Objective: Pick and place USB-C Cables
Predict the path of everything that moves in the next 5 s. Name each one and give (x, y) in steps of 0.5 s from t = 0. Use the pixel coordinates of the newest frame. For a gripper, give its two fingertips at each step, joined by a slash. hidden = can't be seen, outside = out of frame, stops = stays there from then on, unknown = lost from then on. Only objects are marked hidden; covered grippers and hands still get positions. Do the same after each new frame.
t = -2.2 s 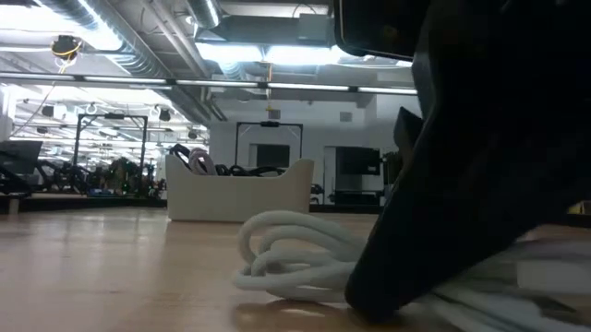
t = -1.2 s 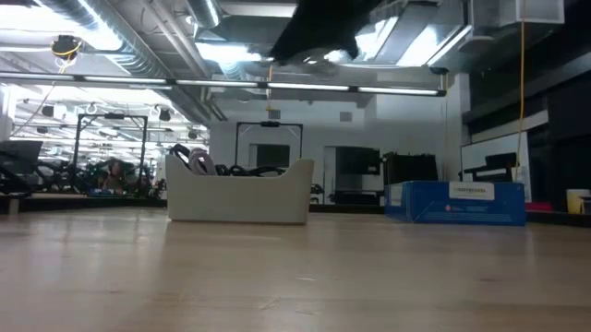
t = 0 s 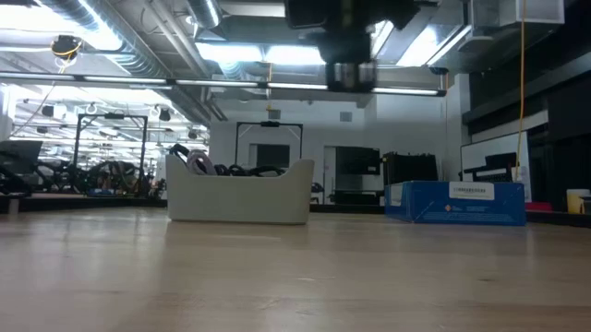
robot's left gripper: outside outside outside (198, 112)/(183, 115) (189, 114)/(182, 109) (170, 88)/(164, 79) (145, 71)/(137, 62) (139, 72)/(130, 63) (133, 66)/(122, 55) (136, 69)/(127, 58) (145, 78)/(137, 68)
robot's right gripper: outside/(302, 30) outside outside outside outside outside outside outside outside outside (536, 83)/(497, 95)

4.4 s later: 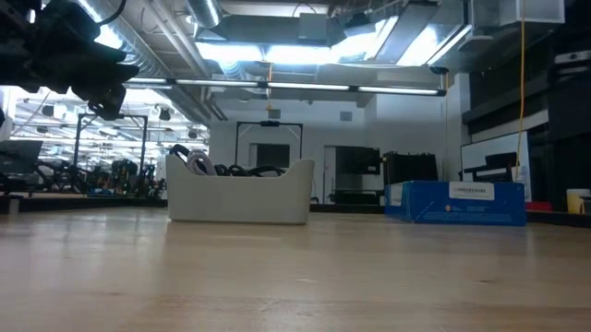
robot's left gripper: (136, 68)/(125, 56) (144, 76)/(136, 67) stops
robot's right gripper: outside (571, 77)/(519, 91) (476, 107)/(458, 113) (466, 115)/(451, 124) (465, 113)/(452, 125) (466, 98)/(452, 111) (467, 92)/(453, 105) stops

